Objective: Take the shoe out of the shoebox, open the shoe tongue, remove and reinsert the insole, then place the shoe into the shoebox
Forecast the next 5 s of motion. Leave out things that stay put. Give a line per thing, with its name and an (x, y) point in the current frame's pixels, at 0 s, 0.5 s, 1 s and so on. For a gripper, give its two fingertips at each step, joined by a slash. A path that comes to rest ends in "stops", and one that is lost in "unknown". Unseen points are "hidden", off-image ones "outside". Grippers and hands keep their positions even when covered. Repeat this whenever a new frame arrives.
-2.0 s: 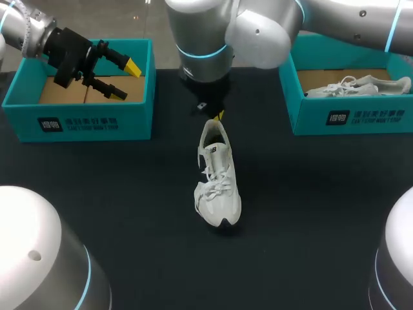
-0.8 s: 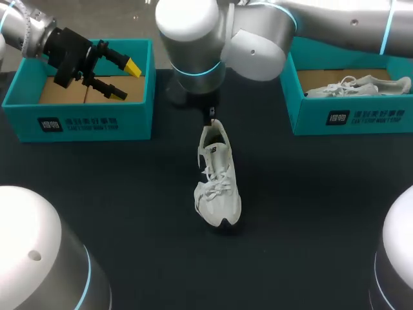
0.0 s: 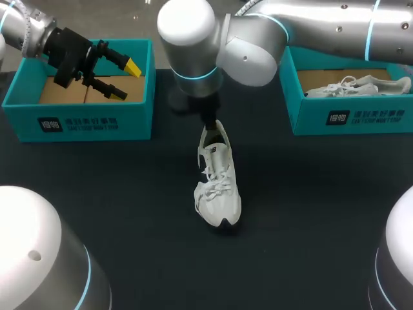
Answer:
white sneaker: (217, 175) (217, 175) (222, 175) (223, 166) (229, 136) (237, 116) (241, 105) (242, 93) (272, 75) (278, 67) (295, 65)
robot's right gripper: (212, 128)/(210, 115) (216, 133)/(213, 121) (217, 136)/(216, 128) (216, 128)/(215, 124) (221, 90)/(221, 86) (225, 64)/(224, 61) (227, 53)/(226, 49) (237, 48)/(236, 44) (278, 30)/(278, 26) (289, 26)/(290, 23) (290, 24)/(291, 21)

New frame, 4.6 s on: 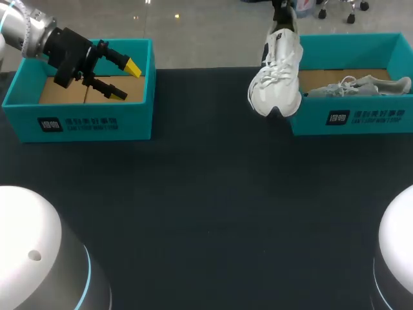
white sneaker: (277, 66) (299, 65) (320, 63) (344, 59) (371, 50) (387, 44) (374, 37) (364, 32) (359, 30) (354, 28) (355, 34)
robot's right gripper: (289, 26)/(290, 23) (297, 25)/(298, 22) (332, 27)/(332, 24) (332, 27)/(332, 23) (368, 14)/(368, 11) (391, 10)/(391, 7) (400, 13)/(402, 11) (406, 14)/(409, 13) (412, 18)/outside (408, 19)/(412, 18) (406, 26)/(410, 25)

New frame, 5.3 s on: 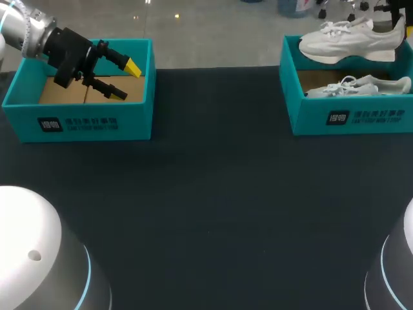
white sneaker: (353, 42) (351, 51) (348, 60) (347, 67) (347, 71) stops
robot's left gripper: (138, 76)/(127, 97) (138, 76)/(127, 97) (138, 76)/(127, 97) (138, 76)/(127, 97) (138, 76)/(127, 97) (138, 76)/(127, 97) (138, 76)/(127, 97) (138, 78)/(126, 99) (136, 77)/(113, 100) (138, 74)/(111, 95) (131, 67)/(103, 90)
robot's right gripper: (403, 36)/(407, 36) (401, 41)/(404, 40) (397, 52)/(400, 52) (394, 65)/(397, 64) (387, 68)/(399, 66) (372, 54)/(403, 51) (371, 50)/(403, 48) (369, 55)/(402, 51) (364, 67)/(397, 61) (364, 72)/(398, 63) (365, 72)/(399, 64)

